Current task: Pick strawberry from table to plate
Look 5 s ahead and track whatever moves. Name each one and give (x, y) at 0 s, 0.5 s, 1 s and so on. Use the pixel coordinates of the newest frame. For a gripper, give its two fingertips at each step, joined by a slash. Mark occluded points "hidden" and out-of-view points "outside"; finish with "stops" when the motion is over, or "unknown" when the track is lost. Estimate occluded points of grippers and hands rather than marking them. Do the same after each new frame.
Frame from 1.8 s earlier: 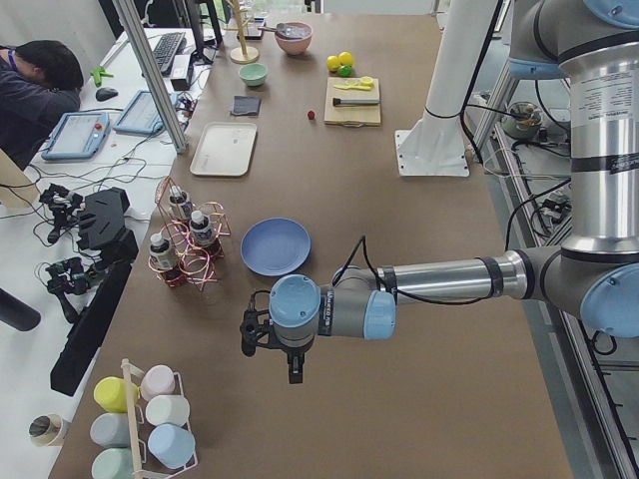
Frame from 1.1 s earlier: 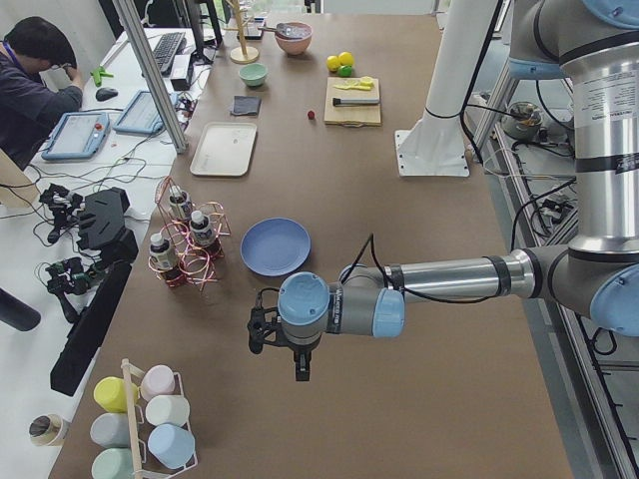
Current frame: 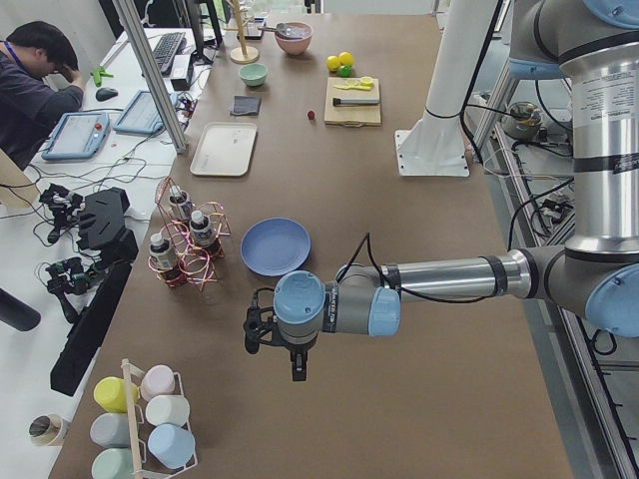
blue plate: (276, 246) (276, 246) (276, 246) (276, 246) (276, 246) (276, 246) (276, 246) (275, 245) (271, 217) (273, 193) (283, 175)
robot's left gripper: (298, 370)/(298, 332) (288, 360)/(288, 323) (270, 340)/(274, 303) (259, 312)/(266, 278) (259, 297)/(265, 267) (257, 286)/(262, 260) (260, 284)/(265, 261) (263, 283)/(267, 266) (263, 256)/(263, 255) (272, 213)/(272, 212) (283, 179)/(283, 179)
robot's right gripper: (309, 15)/(313, 6) (309, 15)/(313, 6) (309, 15)/(313, 6) (309, 17)/(312, 8) (309, 21)/(312, 12) (309, 21)/(312, 13) (309, 24)/(312, 16) (309, 25)/(312, 18) (309, 26)/(312, 19) (307, 28)/(310, 21) (307, 31)/(309, 24)

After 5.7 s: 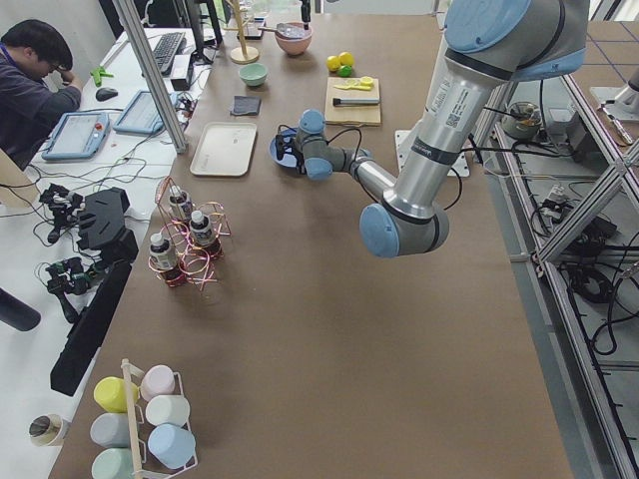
red strawberry: (310, 115) (310, 115) (310, 115) (310, 115) (310, 115) (310, 115) (310, 115) (310, 115) (302, 119) (295, 128) (295, 143)
robot's left gripper: (298, 171)/(298, 170) (296, 172)/(296, 162) (278, 189)/(280, 167) (254, 231)/(261, 206) (248, 259)/(257, 231) (249, 262)/(257, 234) (249, 264)/(257, 235) (249, 264)/(257, 236) (251, 269)/(259, 241) (254, 281)/(263, 252) (257, 285)/(265, 256)
robot's right gripper: (306, 31)/(308, 24) (298, 27)/(298, 20) (293, 34)/(290, 27) (297, 68)/(295, 60) (306, 101)/(306, 91) (308, 119)/(309, 108) (309, 122)/(310, 114) (307, 118)/(308, 113) (301, 118)/(301, 113) (290, 132)/(291, 127) (292, 146)/(293, 142)

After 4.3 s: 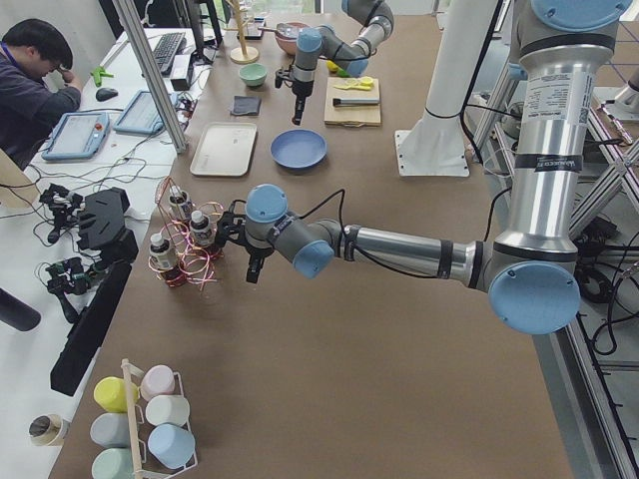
red strawberry: (297, 122) (293, 139) (299, 147) stops
robot's left gripper: (253, 277)/(262, 248) (256, 284)/(265, 255) (256, 286)/(265, 256) (256, 286)/(265, 256) (256, 287)/(264, 257) (253, 299)/(261, 268) (248, 329)/(261, 296) (254, 346)/(267, 310) (255, 347)/(268, 312) (256, 351)/(268, 315) (259, 356)/(270, 320)
robot's right gripper: (294, 124)/(295, 120) (289, 142)/(289, 138) (297, 150)/(297, 146) (299, 152)/(299, 147) (297, 152)/(298, 140) (277, 131)/(279, 120) (263, 97)/(265, 86) (271, 56)/(271, 48) (294, 29)/(292, 20) (312, 21)/(313, 12) (308, 13)/(310, 3)

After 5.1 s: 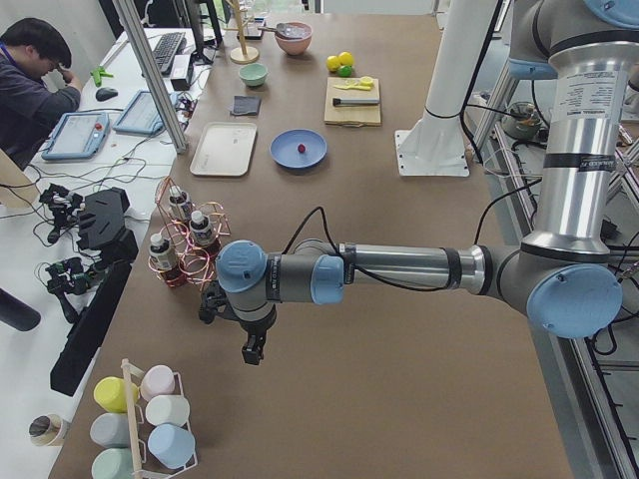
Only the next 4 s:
robot's left gripper: (260, 357)/(271, 320) (272, 365)/(281, 328) (273, 366)/(282, 329) stops
robot's right gripper: (308, 11)/(310, 1) (308, 11)/(311, 1) (308, 13)/(310, 3) (309, 16)/(311, 6) (309, 18)/(311, 8) (308, 21)/(309, 11) stops

